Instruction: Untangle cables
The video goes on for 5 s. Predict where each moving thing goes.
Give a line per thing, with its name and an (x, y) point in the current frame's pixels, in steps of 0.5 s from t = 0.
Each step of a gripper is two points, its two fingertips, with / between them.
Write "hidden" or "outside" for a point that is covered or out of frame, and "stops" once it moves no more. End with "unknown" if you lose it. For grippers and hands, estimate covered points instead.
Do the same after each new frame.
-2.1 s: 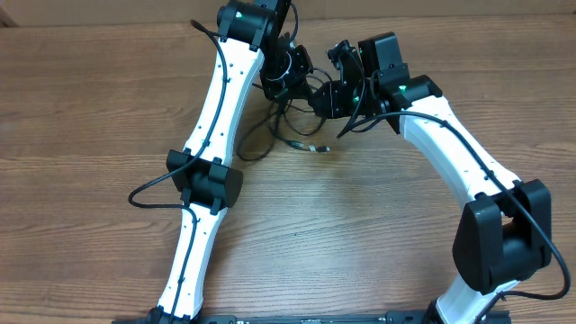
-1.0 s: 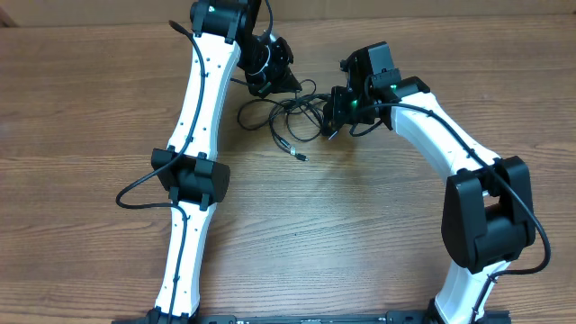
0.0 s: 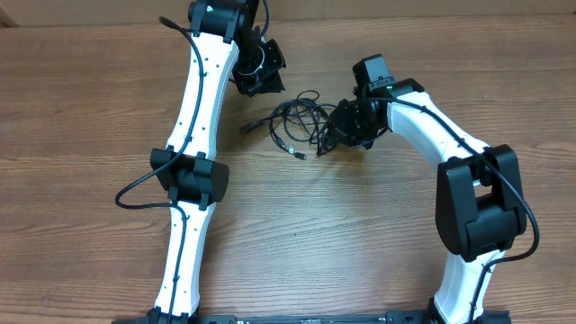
black cable with white tag: (288, 125) (288, 126) (287, 126) (282, 127) (262, 126) (258, 132) stops
black USB cable: (306, 121) (305, 122) (303, 121) (299, 124) (281, 123) (276, 127) stops
black cable with silver plug: (304, 127) (304, 128) (302, 128) (297, 129) (279, 128) (274, 133) stops
robot's left gripper: (282, 88)/(283, 87) (282, 88)/(283, 87) (285, 90)/(287, 88) (284, 90)/(287, 88) (284, 90)/(287, 88) (276, 90)/(278, 89) (264, 114)/(269, 112) (259, 121)/(274, 117) stops
robot's right gripper: (333, 137)/(333, 137) (338, 144)/(338, 144) (333, 143)/(333, 143) (325, 147)/(325, 147) (295, 126)/(295, 126) (286, 116)/(300, 132) (304, 133)/(330, 145) (282, 153)/(299, 153) (281, 126)/(297, 123) (294, 142)/(300, 141) (292, 132)/(297, 131)

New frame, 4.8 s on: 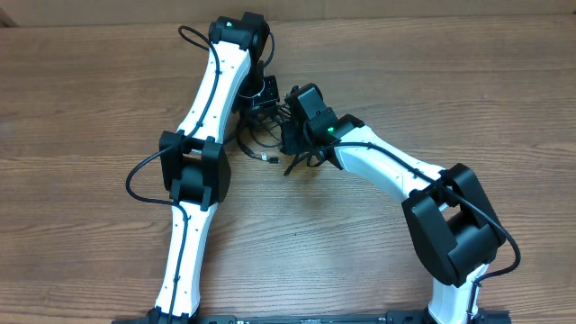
black cable with white tag: (258, 133) (259, 135) (271, 149) (274, 151) (274, 151) (274, 151) (288, 152) (305, 152) (308, 149) (306, 149) (296, 147)
black USB cable: (275, 128) (274, 127) (278, 132) (280, 134) (282, 134) (284, 134) (295, 131) (311, 127) (320, 124) (319, 125) (310, 126)
black cable with silver plug: (274, 134) (274, 134) (280, 141) (281, 142) (283, 142) (284, 142) (297, 141) (314, 139) (322, 136) (320, 136) (311, 136)
robot's left gripper: (259, 121)/(272, 118) (258, 123)/(272, 120) (259, 126)/(287, 120) (271, 125)/(284, 122) (274, 125)/(289, 122) (275, 126)/(289, 123) (273, 126)/(289, 124) (279, 126)/(302, 121) (297, 120)/(316, 119) (317, 123)/(317, 123) (279, 120)/(279, 120)
robot's right gripper: (290, 134)/(297, 133) (296, 128)/(296, 128) (297, 117)/(298, 117) (294, 124)/(308, 122) (306, 132)/(315, 130) (312, 136)/(312, 136) (320, 121)/(320, 121) (320, 108)/(320, 108) (327, 103)/(327, 103) (330, 103)/(330, 103) (375, 90)/(375, 90)

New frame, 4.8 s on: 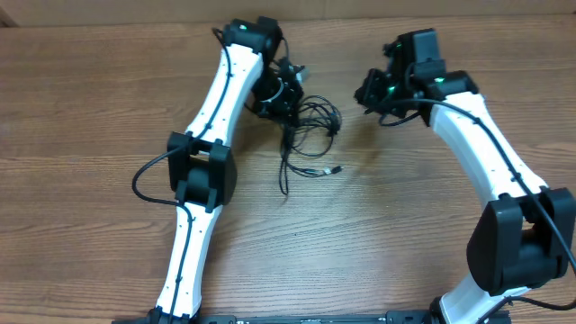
black cable with white tag: (300, 147) (289, 149) (282, 150) (283, 152) (284, 155) (290, 152) (299, 151) (303, 143) (301, 132) (298, 99) (249, 108)
black USB cable: (314, 124) (301, 128) (292, 131) (292, 134) (294, 136) (302, 133) (318, 129) (331, 121) (338, 115) (342, 101) (278, 110)
black cable with silver plug: (315, 135) (303, 138) (293, 140) (294, 142) (296, 143) (303, 141) (318, 138) (331, 131) (338, 123) (342, 108) (278, 116)
robot's left gripper: (296, 124)/(296, 124) (277, 120)/(277, 120) (285, 131)/(285, 131) (288, 131)/(288, 131) (297, 133)/(298, 133) (297, 133)/(297, 133) (295, 132)/(295, 132) (304, 126)/(304, 126) (296, 101)/(296, 101) (288, 69)/(288, 69) (229, 42)/(229, 42)
robot's right gripper: (361, 95)/(361, 95) (335, 97)/(344, 98) (311, 115)/(321, 111) (311, 120)/(323, 114) (316, 123)/(320, 120) (317, 127)/(317, 127) (353, 110)/(353, 110) (390, 98)/(390, 98) (401, 99)/(401, 99) (404, 110)/(404, 110) (393, 106)/(401, 110)

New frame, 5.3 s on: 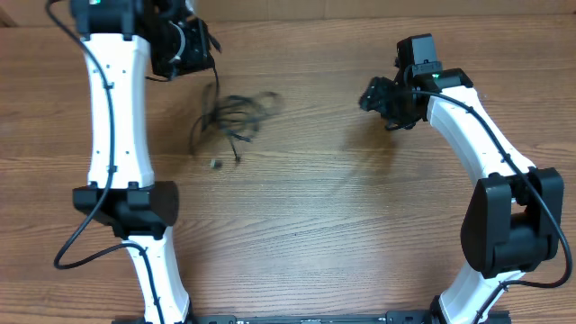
black cable with white tag: (219, 117) (284, 99) (273, 110) (268, 108) (268, 110) (235, 104) (232, 105) (228, 107) (226, 107) (228, 106) (232, 105)
black USB cable: (239, 117) (277, 129) (292, 126) (290, 124) (289, 124) (260, 122) (255, 123) (250, 125) (248, 126) (250, 124) (253, 122)
black cable with silver plug: (239, 122) (273, 137) (301, 140) (299, 139) (299, 139) (272, 138) (266, 142) (261, 145) (258, 147) (263, 145) (269, 143)
robot's left gripper: (214, 66)/(214, 65) (278, 59)/(278, 59) (243, 60)/(243, 60) (234, 63)/(234, 63) (233, 65)/(234, 65) (164, 66)/(164, 66) (205, 59)/(206, 59) (205, 63)/(205, 63) (210, 63)/(210, 63) (212, 64)/(213, 64) (195, 62)/(195, 62)
robot's right gripper: (361, 103)/(388, 114) (336, 104)/(369, 116) (326, 106)/(358, 120) (285, 106)/(313, 114) (299, 112)/(299, 112) (380, 53)/(380, 53) (308, 82)/(333, 84) (249, 104)/(273, 109) (249, 103)/(268, 107) (263, 103)/(263, 103) (334, 37)/(334, 37)

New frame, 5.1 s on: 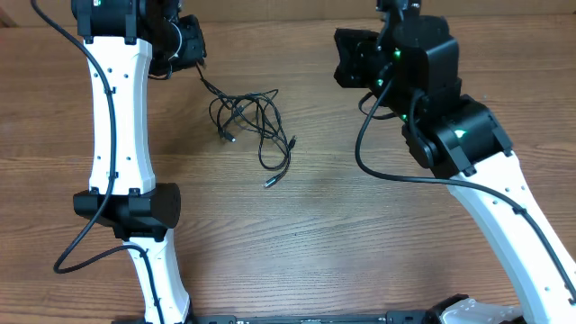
black cable with white tag: (233, 104) (209, 120) (214, 131) (219, 132) (228, 126) (234, 107) (227, 100) (228, 98) (240, 90) (252, 83) (238, 73)
black USB cable: (254, 121) (247, 126) (248, 131) (253, 137) (265, 132) (281, 104) (310, 86) (327, 90) (332, 97) (337, 103) (339, 102)
black cable with silver plug: (270, 142) (267, 144) (265, 150) (267, 155) (269, 148) (282, 116) (313, 96) (333, 98) (346, 103) (358, 108) (363, 112)
robot's left gripper: (196, 61)/(196, 60) (195, 63)/(207, 59) (212, 104)/(237, 98) (248, 124)/(248, 124) (266, 95)/(266, 95) (203, 93)/(204, 93) (154, 94)/(154, 94) (127, 93)/(127, 93) (93, 89)/(93, 89) (170, 31)/(170, 31) outside
robot's right gripper: (341, 39)/(343, 39) (289, 95)/(312, 96) (258, 129)/(278, 127) (265, 134)/(282, 131) (276, 128)/(276, 128) (311, 110)/(311, 110) (389, 57)/(389, 57) (436, 56)/(436, 56) (462, 57)/(462, 57) (374, 57)/(374, 57) (398, 94)/(398, 94)

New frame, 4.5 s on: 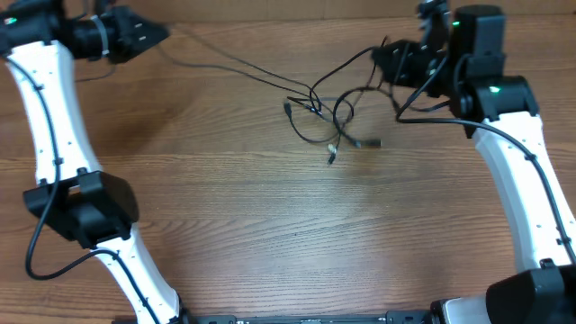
black cable with white tag: (252, 83) (238, 73) (225, 63) (201, 63) (176, 63) (129, 76) (101, 87) (97, 90) (95, 93) (92, 85) (90, 76)
black USB cable: (337, 103) (339, 102) (340, 101) (347, 109) (353, 117) (355, 119) (355, 120) (355, 123) stops
black cable with silver plug: (358, 108) (363, 112) (367, 116) (370, 116) (372, 115) (372, 115) (371, 116) stops
robot's left gripper: (170, 31)/(170, 31) outside (125, 2)/(125, 2) outside outside outside (64, 84)/(93, 59) (144, 107)/(175, 88) (157, 97)/(172, 91) (157, 98)/(167, 94) (137, 36)/(137, 36)
robot's right gripper: (374, 57)/(374, 57) (398, 94)/(398, 94) (413, 81)/(413, 81) (412, 82)/(412, 82) (430, 89)/(430, 89) (418, 98)/(418, 98) (413, 98)/(415, 99) (391, 82)/(426, 109) (385, 91)/(421, 116) (379, 97)/(416, 121) (378, 94)/(415, 118)

